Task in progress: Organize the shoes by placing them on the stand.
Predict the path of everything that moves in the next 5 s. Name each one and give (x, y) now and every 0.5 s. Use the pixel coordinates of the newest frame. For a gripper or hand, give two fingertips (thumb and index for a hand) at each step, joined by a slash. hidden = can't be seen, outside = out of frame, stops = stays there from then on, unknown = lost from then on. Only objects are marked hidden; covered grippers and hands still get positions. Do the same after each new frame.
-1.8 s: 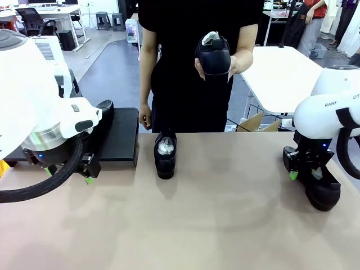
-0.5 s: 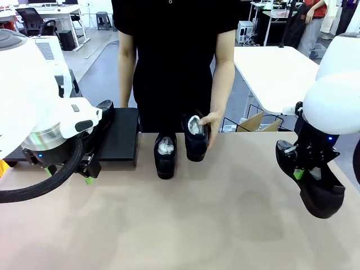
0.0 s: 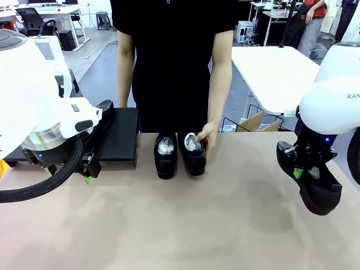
black leather shoe with paper stuffing: (309, 178) (268, 209) (230, 225) (208, 226) (203, 225) stops
black leather shoe with paper stuffing: (193, 150) (196, 152) (199, 155) stops
hand on the left: (127, 128)/(123, 134) (127, 128)/(123, 134) (127, 128)/(123, 134) (128, 128)/(125, 134) (141, 126)/(139, 132) (143, 126)/(142, 132) (139, 127)/(137, 133) (125, 128)/(122, 134) stops
hand on the right: (195, 140)/(207, 159) (197, 143)/(209, 168) (202, 144)/(214, 168) (214, 137)/(222, 151) (233, 129)/(237, 137) (235, 127)/(238, 135) (229, 128)/(232, 135) (215, 129)/(218, 136) (211, 131)/(215, 136) stops
robot's left gripper: (91, 180)/(56, 171) (91, 180)/(56, 171) (91, 180)/(56, 171) (91, 180)/(56, 171) (91, 180)/(56, 171) (91, 180)/(56, 171) (91, 180)/(56, 171) (91, 180)/(56, 171) (91, 180)/(56, 171) (91, 180)/(56, 171) (120, 194)/(82, 189)
robot's right gripper: (299, 176)/(297, 176) (263, 203)/(260, 203) (220, 224)/(217, 224) (195, 224)/(193, 224) (193, 223)/(183, 222) (202, 218)/(176, 215) (208, 219)/(174, 215) (208, 220)/(174, 216) (217, 211)/(182, 209) (309, 192)/(273, 189) (322, 190)/(287, 186)

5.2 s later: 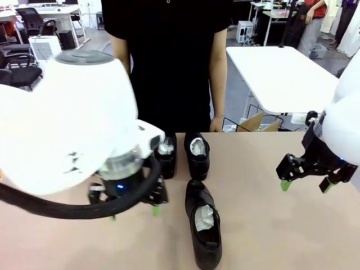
black leather shoe with paper stuffing: (204, 224) (204, 224) (204, 224) (204, 224) (204, 224) (203, 224) (192, 216) (168, 193) (143, 171) (126, 145) (125, 121)
robot's left gripper: (151, 209)/(110, 212) (164, 215)/(123, 218) (202, 225)/(164, 227) (207, 225)/(172, 224) (204, 237)/(184, 237) (192, 232)/(191, 232) (191, 230)/(191, 230) (145, 190)/(145, 190) (112, 165)/(112, 165) (112, 156)/(112, 156) (114, 133)/(114, 133)

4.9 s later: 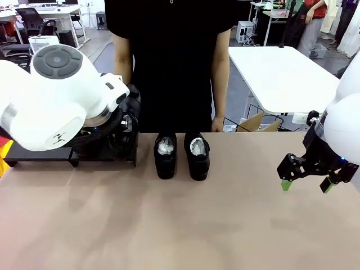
black leather shoe with paper stuffing: (125, 121) (127, 121) (125, 121) (124, 121) (123, 124) (123, 128) stops
robot's left gripper: (111, 133)/(111, 133) (118, 134)/(118, 134) (114, 133)/(114, 133) (113, 132)/(113, 132) (113, 133)/(113, 133) (119, 132)/(105, 133) (126, 131)/(99, 132) (126, 131)/(99, 132) (126, 129)/(99, 131) (120, 115)/(89, 118) (117, 143)/(87, 140)

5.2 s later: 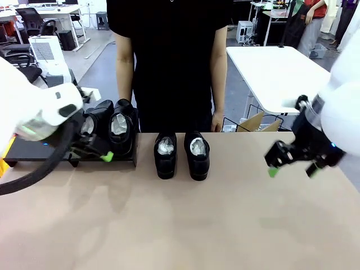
robot's left gripper: (111, 157)/(84, 153) (77, 175)/(51, 166) (78, 175)/(52, 166) (59, 173)/(31, 167) stops
robot's right gripper: (307, 176)/(272, 174) (246, 138)/(214, 136) (259, 144)/(225, 142) (191, 132)/(160, 138) (167, 140)/(140, 147) (163, 142)/(136, 148) (168, 144)/(141, 148) (163, 145)/(139, 147) (160, 148)/(146, 149) (162, 155)/(148, 156) (157, 155)/(154, 155)

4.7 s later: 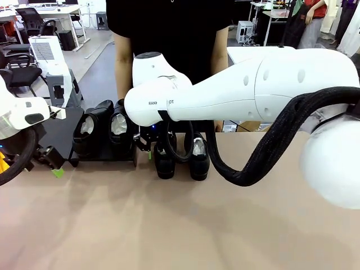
black leather shoe with paper stuffing: (165, 154) (165, 154) (163, 152) (169, 169) (160, 201) (155, 209) (153, 211) stops
robot's right gripper: (160, 155)/(150, 156) (156, 155)/(155, 155) (153, 149)/(152, 149) (158, 170)/(157, 170) (147, 205)/(146, 205) (140, 217)/(137, 217) (148, 213)/(131, 214) (155, 203)/(123, 204) (157, 203)/(123, 204) (157, 202)/(123, 204) (217, 171)/(183, 169)

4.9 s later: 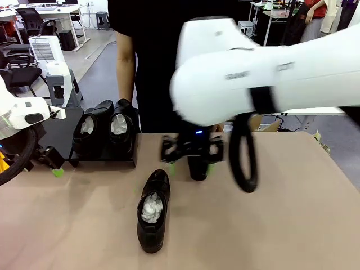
black leather shoe with paper stuffing: (153, 211) (153, 211) (153, 211) (153, 211) (153, 211) (153, 211) (153, 211) (153, 211) (152, 211) (142, 208) (102, 183)
robot's left gripper: (60, 174)/(32, 167) (60, 174)/(32, 167) (99, 191)/(66, 190) (111, 183)/(76, 183) (138, 201)/(101, 203) (150, 215)/(115, 216) (153, 217)/(120, 218) (147, 219)/(128, 219) (140, 218)/(138, 218) (134, 216)/(134, 216) (85, 191)/(85, 191)
robot's right gripper: (199, 175)/(164, 174) (264, 183)/(230, 177) stops

